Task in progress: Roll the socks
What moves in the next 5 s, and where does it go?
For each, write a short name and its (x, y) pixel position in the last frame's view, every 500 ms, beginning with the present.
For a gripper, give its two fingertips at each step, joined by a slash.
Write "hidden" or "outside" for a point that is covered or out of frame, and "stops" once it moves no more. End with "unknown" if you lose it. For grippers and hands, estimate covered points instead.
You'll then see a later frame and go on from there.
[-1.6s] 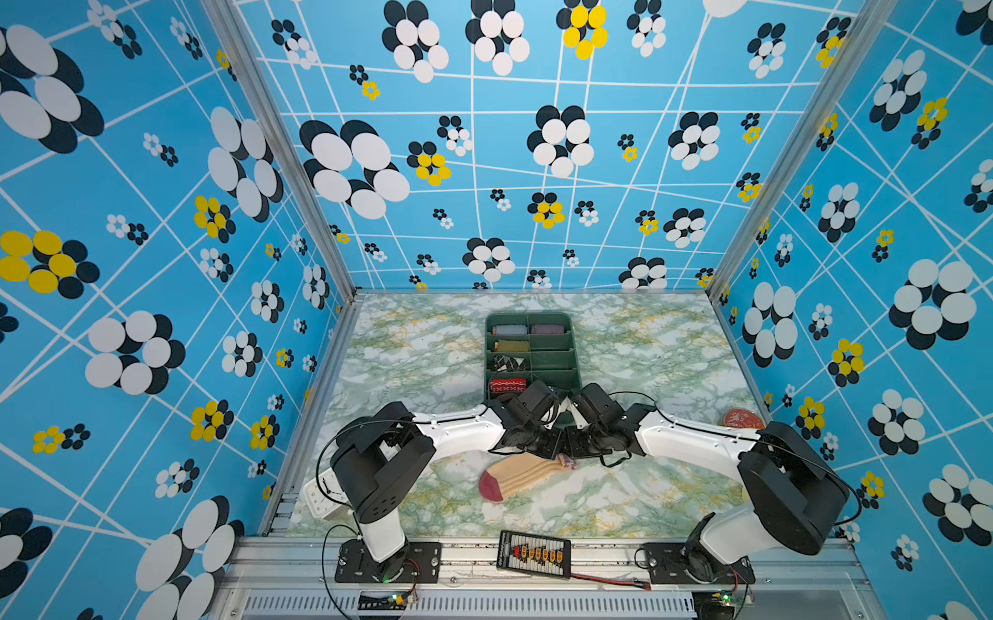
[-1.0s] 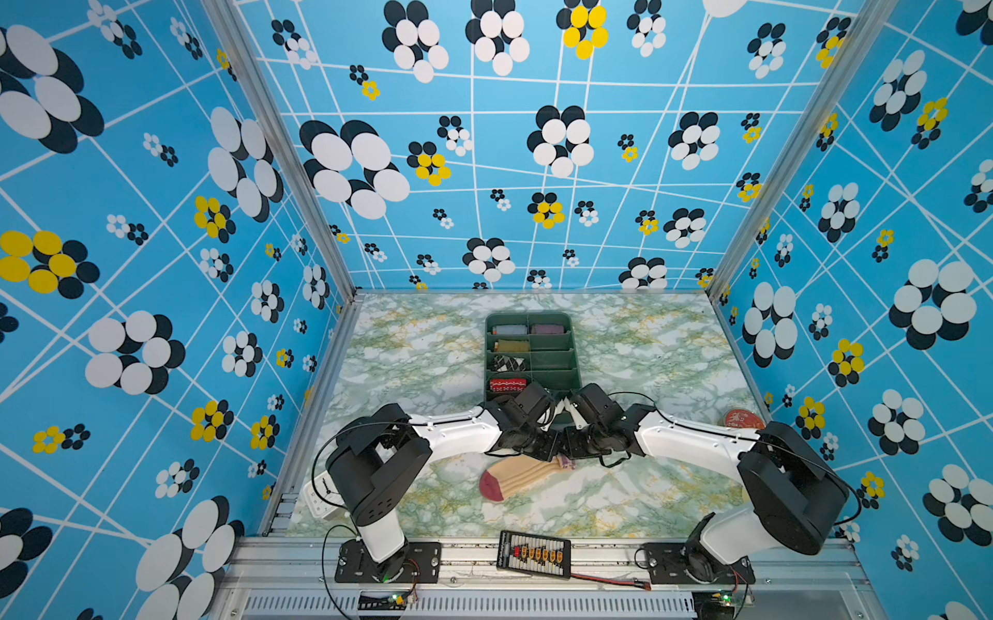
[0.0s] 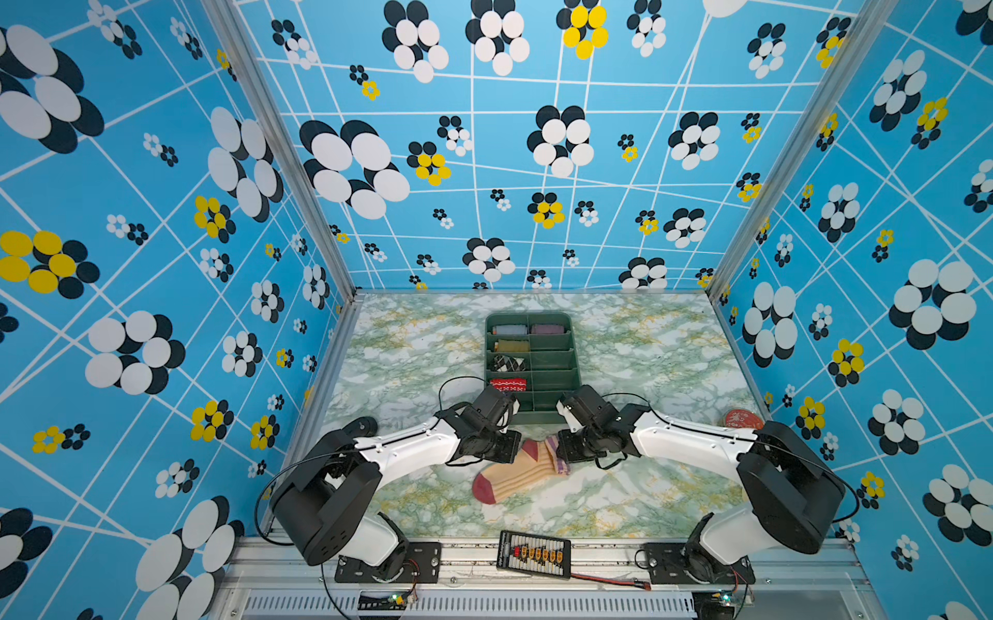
robot's left gripper: (516, 452)/(516, 452) (524, 453)/(524, 453) (535, 451)/(535, 451) (550, 451)/(550, 451) stops

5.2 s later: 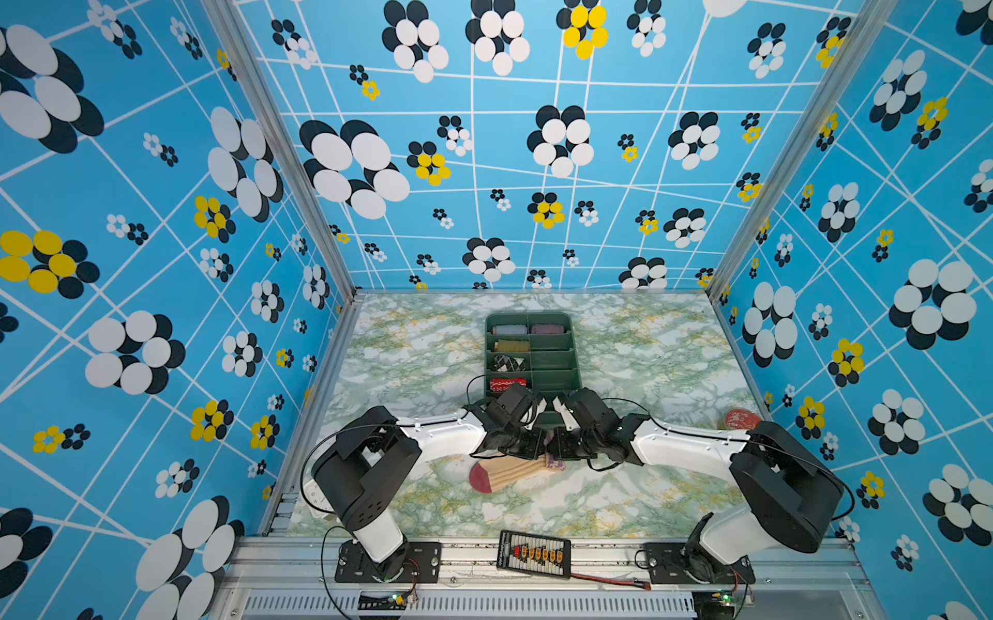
robot's left gripper: (544, 451)/(544, 451) (545, 447)/(545, 447) (551, 445)/(551, 445) (547, 449)/(547, 449) (552, 439)/(552, 439) (550, 422)/(550, 422) (557, 412)/(557, 412) (586, 458)/(586, 458) (585, 463)/(585, 463) (579, 461)/(579, 461) (573, 461)/(573, 461)
robot's right gripper: (548, 450)/(549, 450) (547, 447)/(547, 447) (547, 450)/(548, 450) (554, 455)/(555, 455) (553, 454)/(554, 454) (551, 449)/(552, 449) (603, 439)/(605, 439) (614, 467)/(616, 468) (604, 466)/(606, 466) (597, 465)/(599, 466) (591, 465)/(593, 465)

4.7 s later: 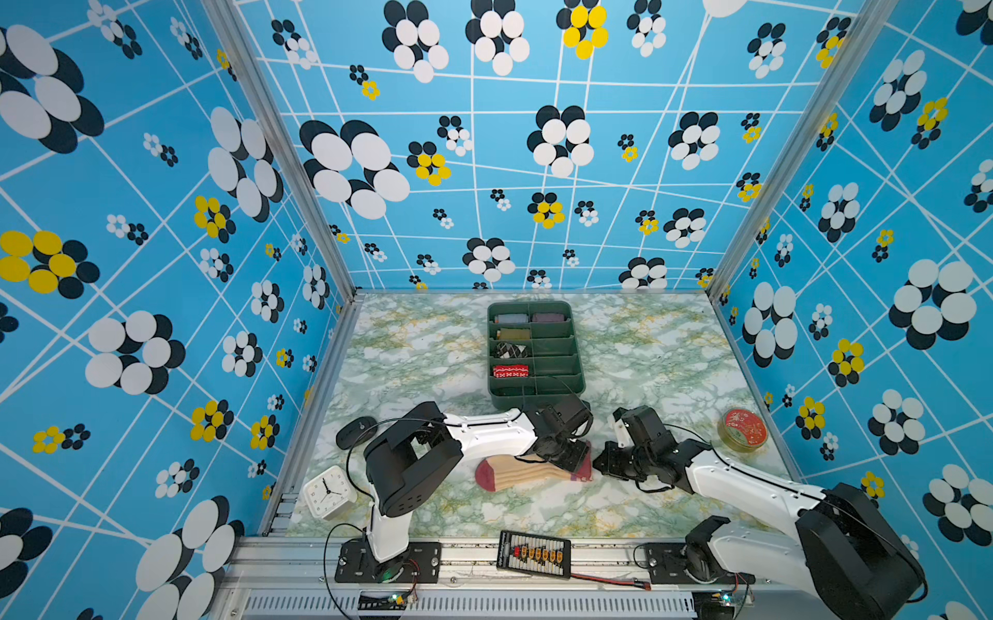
robot's left gripper: (576, 461)/(576, 461) (573, 461)/(573, 461) (573, 460)/(573, 460) (571, 460)/(571, 460) (571, 460)/(571, 460) (569, 458)/(569, 458) (560, 452)/(562, 453) (558, 438)/(560, 439) (576, 448)/(578, 448) (574, 452)/(574, 452) (567, 457)/(567, 457)
robot's right gripper: (594, 464)/(596, 465) (588, 464)/(589, 465) (581, 462)/(586, 463) (574, 460)/(582, 462) (569, 460)/(578, 463) stops

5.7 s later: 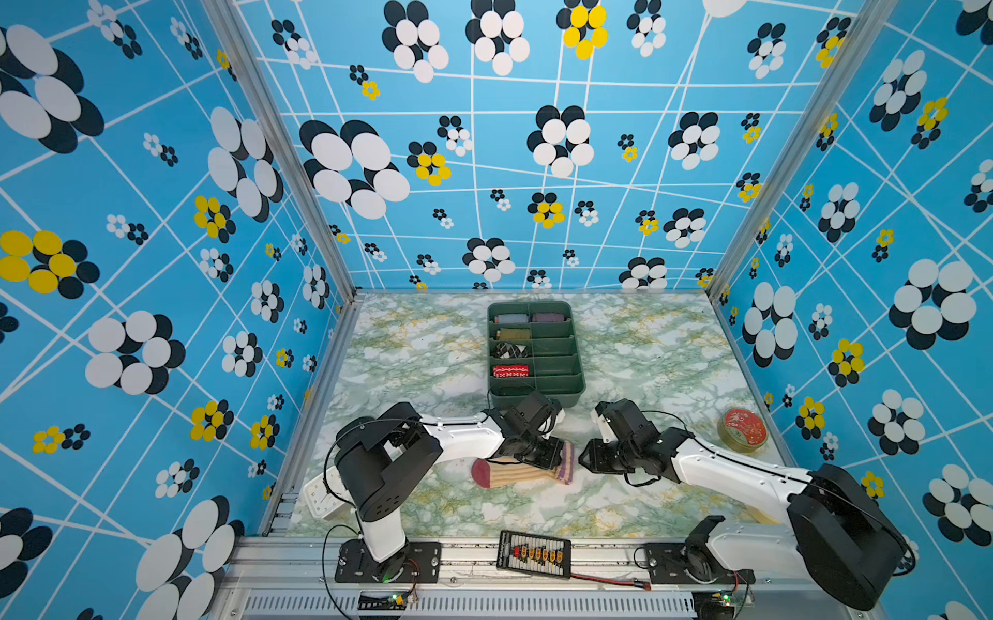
robot's right gripper: (580, 461)/(590, 461) (569, 458)/(578, 459) (558, 456)/(567, 458) (557, 456)/(560, 456) (560, 458)/(563, 458) (559, 458)/(562, 458) (558, 457)/(560, 457) (557, 456)/(560, 456) (555, 455)/(561, 455) (560, 451)/(570, 451) (574, 458)/(583, 459)

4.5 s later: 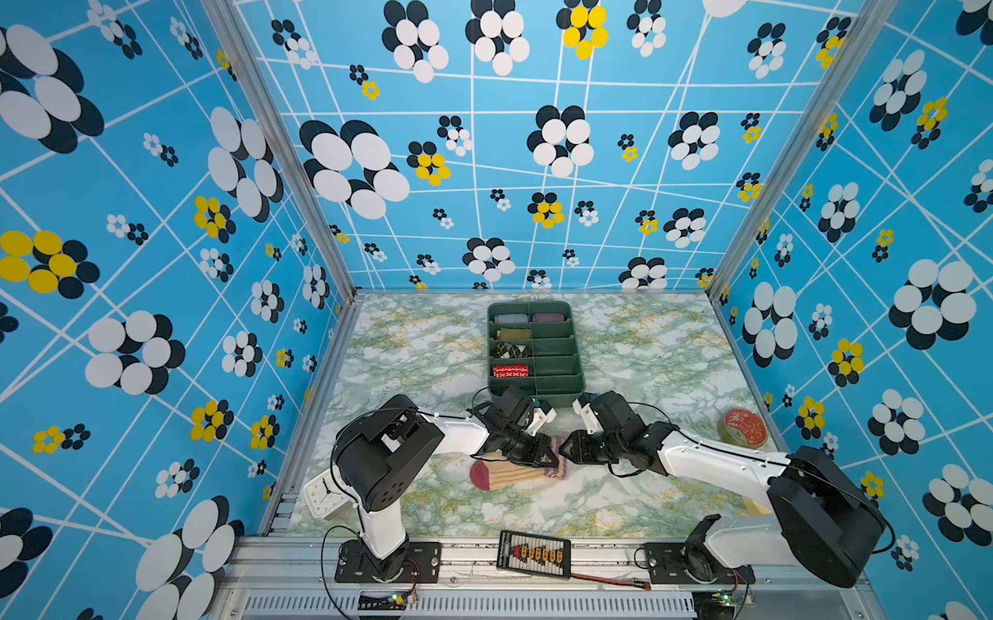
robot's right gripper: (560, 451)/(570, 451) (574, 458)/(583, 459) (564, 456)/(573, 456) (558, 460)/(566, 460) (551, 458)/(559, 458) (546, 455)/(552, 456) (548, 454)/(549, 454) (563, 453)/(564, 453) stops

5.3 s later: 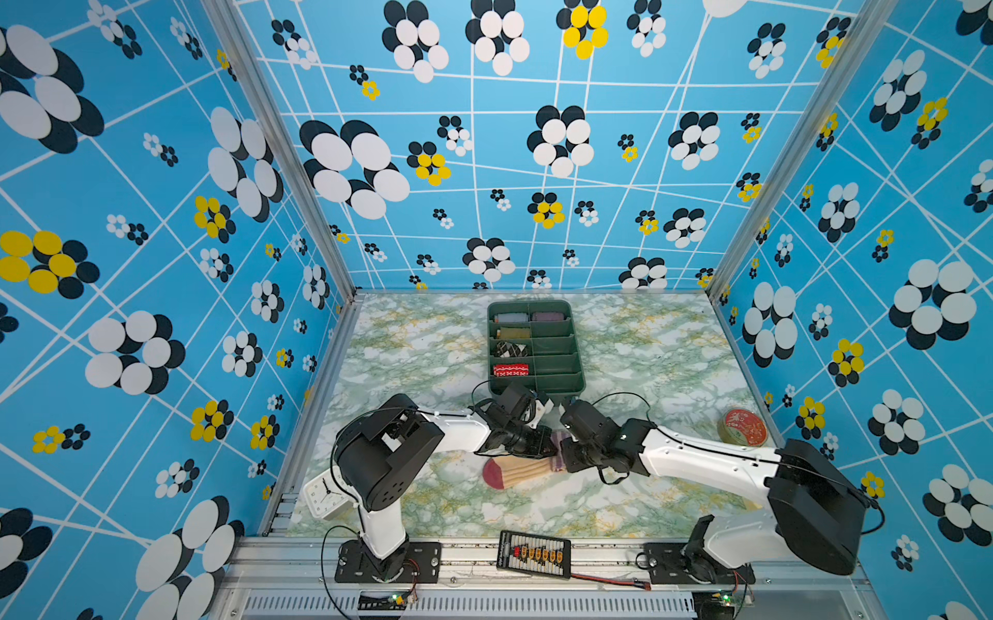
robot's left gripper: (556, 453)/(556, 453) (557, 453)/(557, 453) (556, 453)/(556, 453) (555, 453)/(555, 453) (551, 454)/(551, 454) (550, 454)/(550, 454) (548, 454)/(548, 454) (550, 453)/(550, 453) (544, 455)/(544, 455) (534, 447)/(534, 447) (562, 447)/(562, 447)

